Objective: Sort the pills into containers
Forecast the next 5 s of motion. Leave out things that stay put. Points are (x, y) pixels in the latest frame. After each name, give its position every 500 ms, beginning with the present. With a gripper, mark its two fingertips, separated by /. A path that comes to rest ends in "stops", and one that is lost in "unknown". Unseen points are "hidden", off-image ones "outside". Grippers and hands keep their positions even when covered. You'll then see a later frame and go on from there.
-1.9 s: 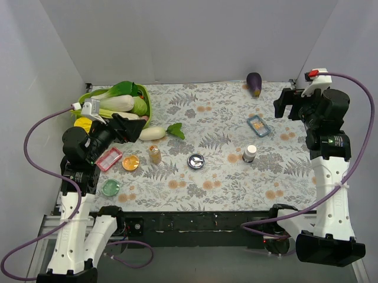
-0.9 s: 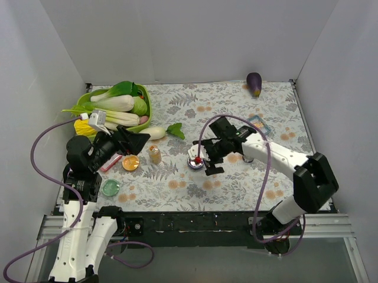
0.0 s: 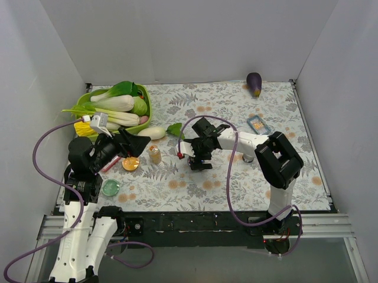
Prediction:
round dark blue pill container: (196, 161) (193, 163) (204, 135) (206, 142) (204, 147) (204, 149) (204, 150) (205, 153) (206, 154) (205, 154) (203, 153)
robot's left gripper: (135, 136)/(149, 137) (143, 139)/(154, 141) (160, 140)/(160, 140) (192, 146)/(186, 148) (205, 149)/(200, 150) (208, 151)/(202, 153) (209, 153)/(204, 155) (209, 156)/(206, 158) (208, 158)/(208, 159) (207, 157)/(207, 157) (207, 154)/(204, 154)
robot's right gripper: (199, 170)/(195, 153) (196, 170)/(193, 157) (206, 151)/(206, 131) (207, 152)/(208, 132) (205, 159)/(204, 137) (204, 161)/(203, 138) (204, 162)/(203, 139) (203, 168)/(200, 142) (201, 171)/(197, 144) (201, 167)/(198, 145) (199, 167)/(196, 145)

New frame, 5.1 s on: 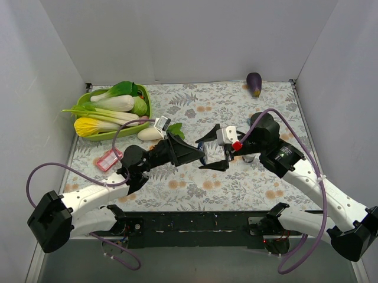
robot's left gripper: (208, 153)/(204, 153) (210, 152)/(205, 153) (207, 154)/(203, 160) (204, 153)/(201, 165) (203, 153)/(198, 163) (205, 154)/(201, 163) (205, 153)/(203, 167) (207, 154)/(205, 165) (206, 155)/(203, 166) (205, 154)/(202, 164) (205, 153)/(201, 163)
robot's right gripper: (198, 167)/(195, 144) (197, 167)/(194, 144) (195, 167)/(192, 144) (195, 169)/(192, 147) (196, 172)/(192, 149) (196, 173)/(192, 151) (196, 173)/(192, 151) (195, 173)/(191, 150) (196, 175)/(191, 149) (195, 174)/(191, 147) (194, 171)/(190, 146)

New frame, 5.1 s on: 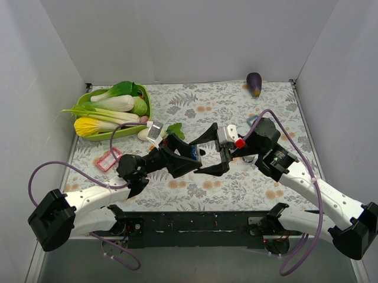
robot's left gripper: (205, 153)/(201, 163) (206, 153)/(203, 162) (205, 153)/(202, 162) (204, 154)/(200, 162) (201, 156)/(196, 162) (194, 157)/(191, 161) (197, 156)/(189, 164) (200, 152)/(193, 160) stops

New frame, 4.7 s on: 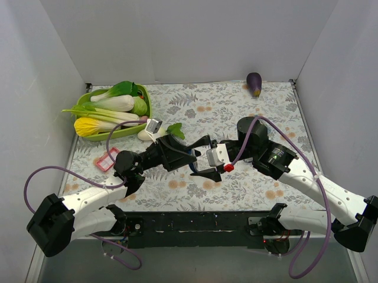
round dark blue pill container: (193, 160) (192, 159) (191, 159) (189, 159) (189, 160) (190, 160) (190, 159) (189, 160) (190, 159) (184, 164) (181, 167)
robot's left gripper: (200, 154)/(196, 158) (200, 154)/(194, 162) (199, 156)/(195, 164) (198, 155)/(195, 166) (198, 155)/(196, 164) (199, 155)/(196, 162) (199, 155)/(196, 163) (197, 153)/(194, 168) (198, 154)/(196, 164) (191, 156)/(193, 173) (187, 158)/(190, 176)
robot's right gripper: (190, 173)/(184, 150) (189, 172)/(184, 148) (187, 173)/(183, 150) (186, 173)/(182, 150) (186, 173)/(182, 150) (188, 173)/(183, 147) (187, 173)/(183, 149) (185, 174)/(182, 150) (185, 173)/(182, 150) (194, 181)/(188, 153) (196, 173)/(199, 153)

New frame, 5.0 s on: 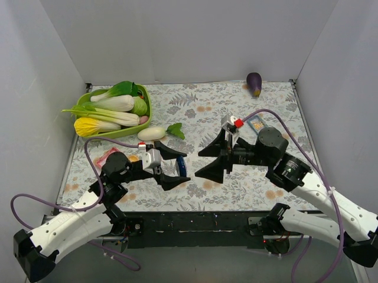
round dark blue pill container: (181, 167) (184, 165) (185, 163) (185, 163) (185, 163) (184, 163) (179, 163) (185, 161) (185, 161) (185, 159) (184, 157)
robot's left gripper: (187, 157)/(191, 176) (191, 155)/(193, 174) (191, 151)/(193, 171) (194, 151)/(196, 171) (191, 151)/(194, 171) (188, 151)/(192, 172) (184, 151)/(188, 171) (191, 151)/(194, 170) (190, 152)/(194, 171) (190, 150)/(195, 168) (189, 150)/(195, 166)
robot's right gripper: (195, 172)/(198, 154) (188, 167)/(190, 165) (186, 162)/(187, 164) (184, 158)/(185, 161) (184, 159)/(184, 161) (184, 158)/(185, 161) (194, 153)/(194, 152) (190, 160)/(191, 157) (190, 159)/(192, 156) (190, 156)/(192, 153) (187, 155)/(190, 151)

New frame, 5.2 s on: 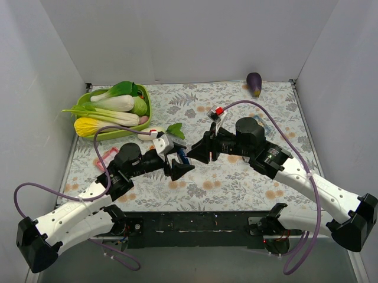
round dark blue pill container: (184, 157) (183, 156) (183, 155) (182, 154) (181, 154) (182, 154) (193, 150) (205, 145) stops
robot's left gripper: (188, 150)/(195, 165) (187, 150)/(194, 165) (186, 150)/(194, 164) (185, 149)/(193, 162) (184, 147)/(193, 160) (181, 136)/(193, 155) (166, 135)/(180, 143) (190, 144)/(195, 142) (203, 141)/(204, 141) (199, 150)/(201, 150) (201, 140)/(202, 140)
robot's right gripper: (187, 154)/(192, 148) (187, 155)/(192, 147) (187, 156)/(193, 147) (188, 159)/(193, 153) (188, 156)/(188, 156) (187, 154)/(187, 154) (202, 148)/(202, 148) (213, 140)/(213, 140) (214, 139)/(214, 139) stops

